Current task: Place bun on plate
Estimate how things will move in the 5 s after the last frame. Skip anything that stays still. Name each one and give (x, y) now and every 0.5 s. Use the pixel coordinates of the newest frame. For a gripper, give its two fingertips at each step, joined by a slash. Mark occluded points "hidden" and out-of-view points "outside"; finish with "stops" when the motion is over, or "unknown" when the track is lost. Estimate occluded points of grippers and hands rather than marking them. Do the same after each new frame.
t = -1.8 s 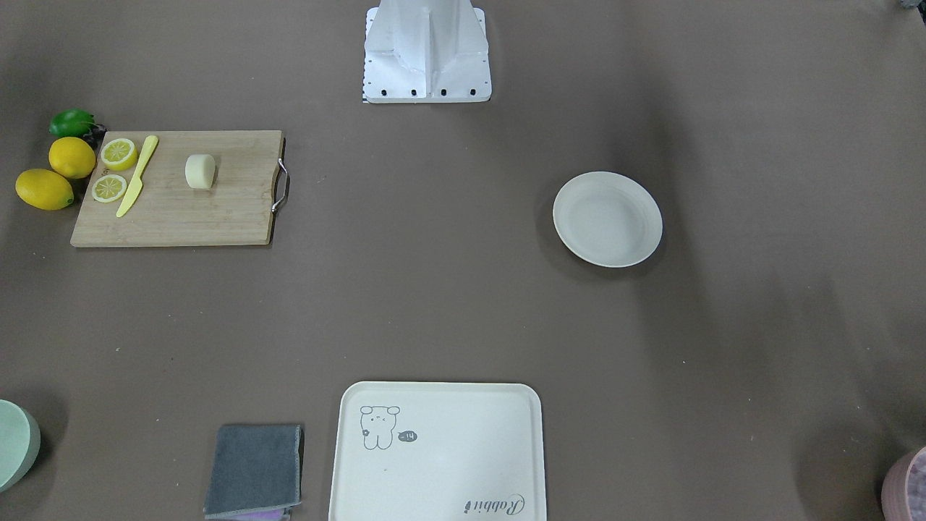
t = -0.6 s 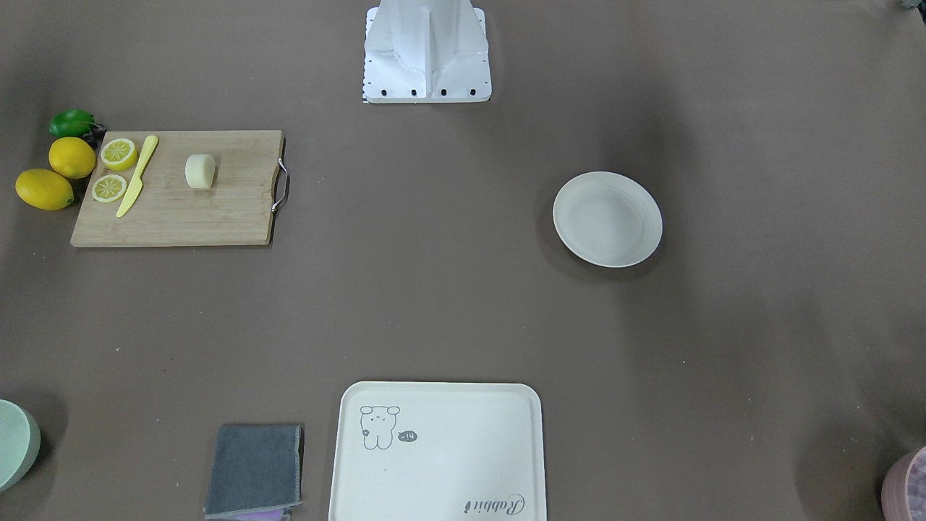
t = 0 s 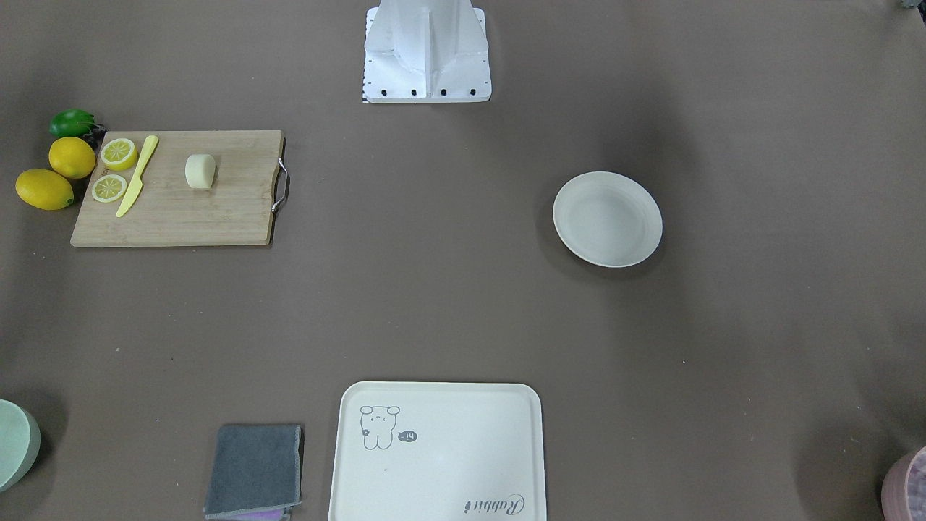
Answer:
round white plate: (608, 219) (608, 219) (608, 219) (608, 219) (608, 219) (608, 219) (590, 219) (563, 220) (537, 221) (509, 221) (480, 221)
robot's left gripper: outside outside outside (877, 222)/(828, 205) (778, 222)/(735, 208) (693, 226)/(654, 215) (668, 227)/(638, 218) (648, 223)/(646, 223) (607, 227)/(605, 226) (527, 222)/(525, 221) (497, 219)/(494, 218)
robot's right gripper: outside outside outside outside (49, 221)/outside (77, 213)/(19, 217) (93, 207)/(36, 211) (94, 206)/(37, 211) (95, 205)/(38, 210) (100, 205)/(43, 210) (112, 205)/(56, 209)

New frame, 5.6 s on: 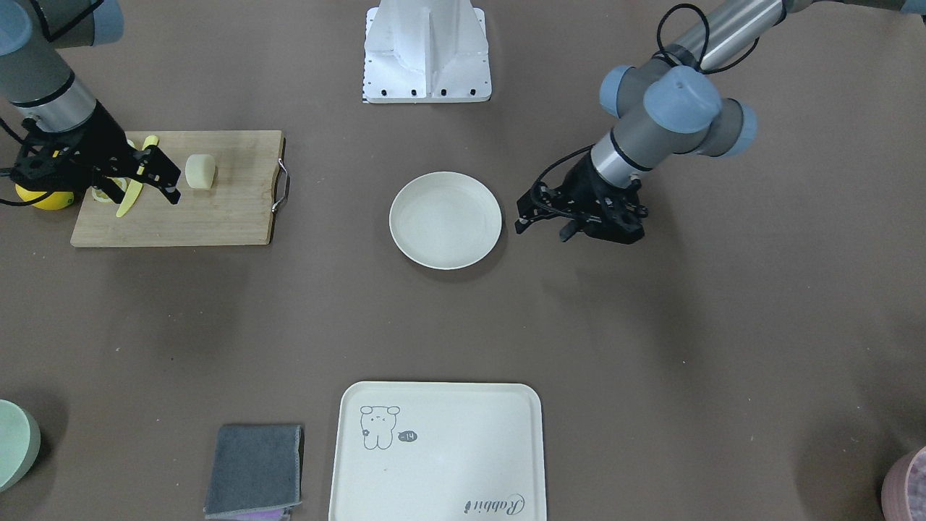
small white bun: (200, 171) (200, 171) (202, 171) (206, 173) (216, 174) (289, 181) (362, 188) (408, 197) (448, 206) (455, 212) (456, 217)
robot's left gripper: (556, 239)/(518, 232) (688, 273)/(640, 262) (730, 279)/(681, 269) (732, 280)/(682, 269) (797, 287)/(743, 276) outside outside outside stops
robot's right gripper: (174, 202)/(121, 201) (212, 191)/(162, 189) (215, 180)/(167, 181) (219, 179)/(186, 180) (218, 181)/(212, 181) (287, 187)/(281, 187) (364, 193)/(360, 193) (427, 210)/(423, 210) (456, 213)/(430, 212) (472, 208)/(423, 203) (467, 214)/(416, 209)

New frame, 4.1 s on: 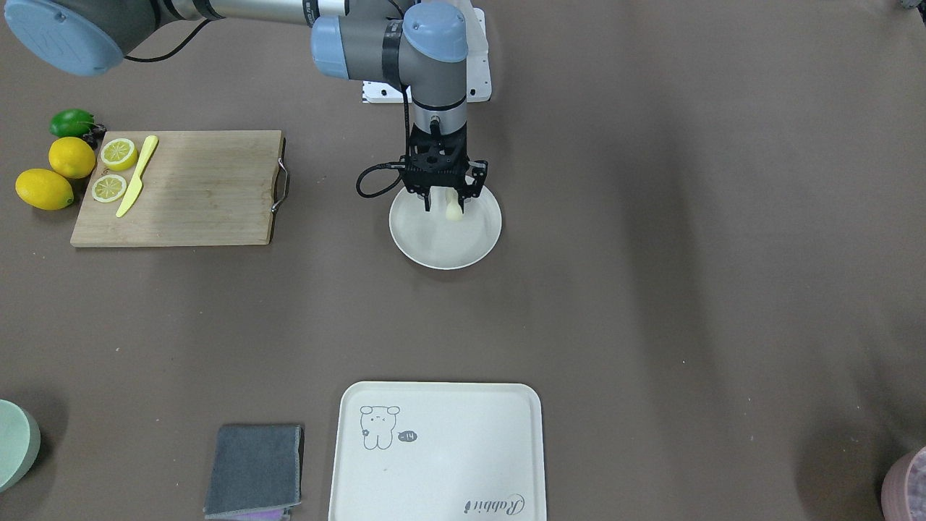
robot's right gripper: (458, 213)/(430, 211) (472, 207)/(423, 203) (465, 216)/(414, 212) (417, 233)/(362, 229) (320, 252)/(260, 250) (181, 259)/(115, 258) (11, 223)/outside outside outside outside outside

